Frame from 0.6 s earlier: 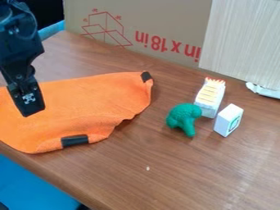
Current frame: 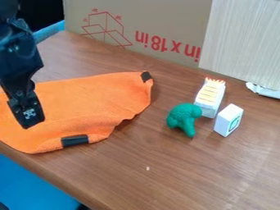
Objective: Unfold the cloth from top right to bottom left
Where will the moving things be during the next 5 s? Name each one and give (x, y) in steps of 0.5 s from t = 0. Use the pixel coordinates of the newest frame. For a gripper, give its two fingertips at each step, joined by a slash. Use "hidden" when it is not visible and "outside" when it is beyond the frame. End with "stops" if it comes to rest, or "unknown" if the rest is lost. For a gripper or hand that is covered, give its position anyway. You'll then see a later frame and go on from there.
orange cloth: (72, 110) (72, 110) (72, 110) (72, 110) (72, 110) (72, 110) (71, 110) (71, 109) (72, 101) (72, 93) (71, 83)
black robot gripper: (35, 125)/(29, 119) (43, 137)/(35, 131) (52, 149)/(41, 144) (59, 161)/(46, 153) (64, 164)/(51, 155) (64, 163)/(52, 151) (60, 166)/(48, 150) (57, 159)/(45, 142) (58, 113)/(45, 105) (59, 67)/(45, 69) (74, 43)/(59, 45)

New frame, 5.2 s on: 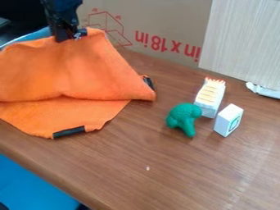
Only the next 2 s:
orange cloth: (70, 82) (69, 78) (69, 75) (75, 73) (78, 72)
black robot gripper: (78, 39)/(61, 42) (83, 32)/(66, 33) (87, 25)/(68, 28) (91, 25)/(74, 28) (94, 25)/(77, 28)

